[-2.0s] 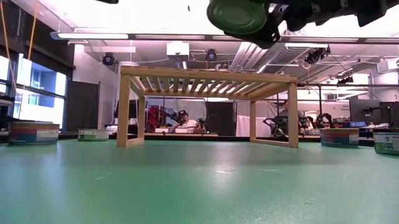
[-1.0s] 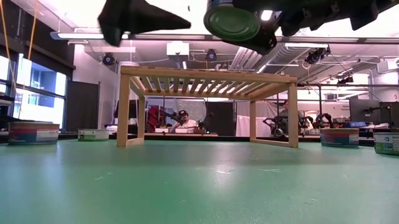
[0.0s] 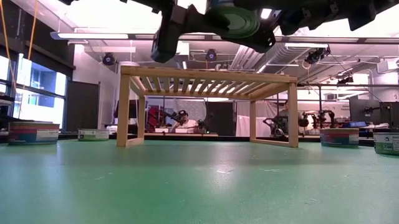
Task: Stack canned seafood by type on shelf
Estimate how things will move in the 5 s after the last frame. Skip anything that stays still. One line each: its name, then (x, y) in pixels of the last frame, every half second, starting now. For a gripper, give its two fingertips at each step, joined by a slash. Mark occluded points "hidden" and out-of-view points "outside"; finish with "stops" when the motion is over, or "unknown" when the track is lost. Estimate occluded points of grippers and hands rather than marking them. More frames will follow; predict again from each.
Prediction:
pink and blue seafood can: (233, 15) (224, 15) (212, 15) (187, 19) (177, 20) (176, 18) (173, 17) (167, 17) (160, 24) (162, 30) (162, 24)
robot's left gripper: outside/(227, 19) outside/(220, 19) (203, 7)/(203, 23) (178, 22)/(179, 32) (172, 16)/(171, 27) (172, 13)/(170, 26) (174, 11)/(172, 24) (173, 13)/(169, 32) (169, 23)/(164, 43) (169, 33)/(166, 45) (173, 26)/(170, 38)
robot's right gripper: (233, 2)/(221, 37) (238, 38)/(228, 66) (238, 52)/(233, 73) (217, 24)/(222, 26) (201, 19)/(208, 25) (200, 6)/(198, 34) outside/(178, 31) outside/(167, 26) (170, 18)/(169, 40) (171, 25)/(171, 45) (167, 17)/(167, 41)

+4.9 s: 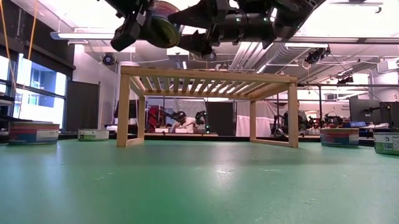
pink and blue seafood can: (162, 24) (164, 21) (165, 18) (166, 17) (167, 18) (167, 20) (163, 25) (156, 23) (158, 35) (160, 43) (160, 50)
robot's left gripper: (172, 27)/(170, 39) (175, 19)/(174, 31) (173, 19)/(172, 31) (175, 19)/(173, 31) (176, 19)/(174, 31) (177, 21)/(175, 32) (153, 35)/(151, 47) (150, 30)/(148, 39) (156, 40)/(153, 52) (139, 32)/(136, 51) (107, 20)/(112, 32)
robot's right gripper: (168, 20)/(168, 43) (171, 3)/(164, 33) (177, 17)/(171, 44) (183, 34)/(188, 26) (178, 22)/(186, 5) (172, 17)/(175, 8) (179, 29)/(180, 20) (163, 25)/(165, 17) (152, 27)/(154, 19) (166, 43)/(167, 34) (152, 58)/(153, 48)

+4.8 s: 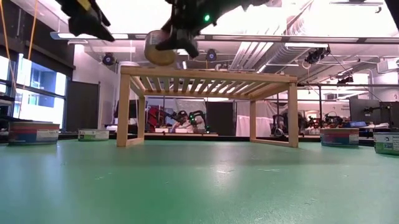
pink and blue seafood can: (161, 48) (158, 52) (156, 57) (153, 62) (153, 68) (152, 71) (153, 74) (160, 77) stops
robot's left gripper: (110, 24)/(114, 38) (107, 20)/(112, 33) (108, 20)/(112, 33) (99, 10)/(106, 24) (95, 6)/(103, 19) (96, 8)/(103, 20) (96, 8)/(103, 20) (96, 12)/(103, 23) (96, 12)/(103, 22) (96, 12)/(103, 22) (104, 37)/(108, 42)
robot's right gripper: (156, 47)/(157, 38) (147, 69)/(148, 61) (145, 44)/(145, 37) (150, 63)/(149, 55) (152, 80)/(151, 72) (149, 81)/(147, 72) (152, 84)/(150, 75) (172, 59)/(170, 58) (169, 64)/(168, 68) (156, 65)/(159, 70) (177, 33)/(177, 39)

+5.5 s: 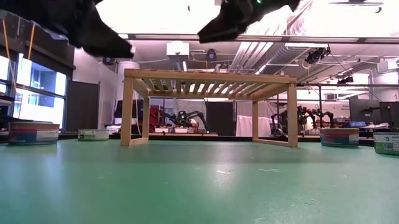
green and white seafood can: (391, 144) (391, 144) (391, 144) (391, 144) (391, 144) (377, 144) (302, 143) (254, 143) (213, 143) (186, 142) (179, 140)
robot's left gripper: (134, 57)/(132, 50) (137, 82)/(142, 83) (138, 85)/(143, 86) (136, 82)/(138, 83) (132, 77)/(130, 74) (133, 74)/(132, 72) (135, 71)/(134, 67) (137, 70)/(128, 59) (151, 114)/(139, 104) (166, 144)/(159, 140) (163, 147)/(156, 145)
robot's right gripper: (199, 35)/(200, 42) (212, 61)/(217, 66) (221, 88)/(226, 89) (226, 55)/(228, 63) (323, 45)/(315, 59) outside (328, 108)/(328, 127) (255, 81)/(254, 94) (224, 140)/(223, 139) (189, 150)/(192, 149) (181, 148)/(185, 149)

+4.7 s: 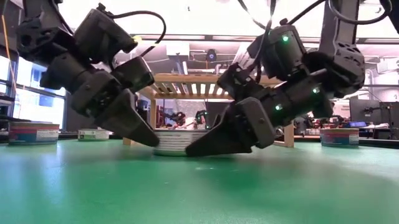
green and white seafood can: (180, 142) (178, 139) (177, 140) (174, 141) (171, 142) (168, 142) (170, 141) (177, 129) (183, 134) (188, 140) (190, 142)
robot's left gripper: (166, 148)/(159, 145) (155, 151)/(148, 150) (146, 142)/(139, 141) (152, 136)/(146, 134) (151, 137)/(144, 135) (151, 138)/(143, 136) (150, 138)/(142, 136) (152, 136)/(147, 134) (156, 131)/(149, 127) (187, 116)/(181, 103) (186, 135)/(181, 128)
robot's right gripper: (183, 152)/(186, 150) (187, 146)/(190, 150) (192, 154)/(195, 156) (188, 148)/(190, 153) (175, 158)/(182, 159) (167, 149)/(175, 150) (166, 148)/(174, 150) (184, 132)/(189, 136) (205, 153)/(207, 148) (196, 142)/(199, 140) (198, 130)/(200, 130)

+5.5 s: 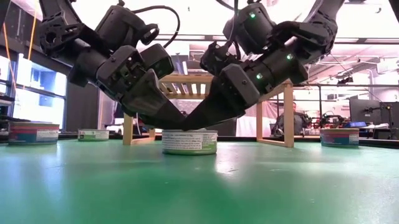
green and white seafood can: (190, 142) (190, 142) (188, 142) (187, 142) (193, 142) (195, 139) (194, 131) (194, 123) (211, 124) (214, 128) (203, 142)
robot's left gripper: (184, 137)/(179, 130) (184, 138)/(179, 130) (185, 137)/(180, 129) (185, 92)/(179, 80) (160, 126)/(153, 119) (168, 135)/(163, 130) (167, 129)/(162, 123) (143, 113)/(141, 113) (149, 112)/(146, 110) (166, 126)/(161, 123) (174, 128)/(170, 127)
robot's right gripper: (182, 136)/(185, 138) (180, 132)/(184, 138) (183, 125)/(185, 130) (199, 121)/(201, 118) (211, 130)/(211, 131) (199, 145)/(196, 143) (196, 141)/(196, 141) (200, 108)/(198, 115) (216, 120)/(211, 124) (233, 132)/(222, 138) (246, 149)/(236, 149)

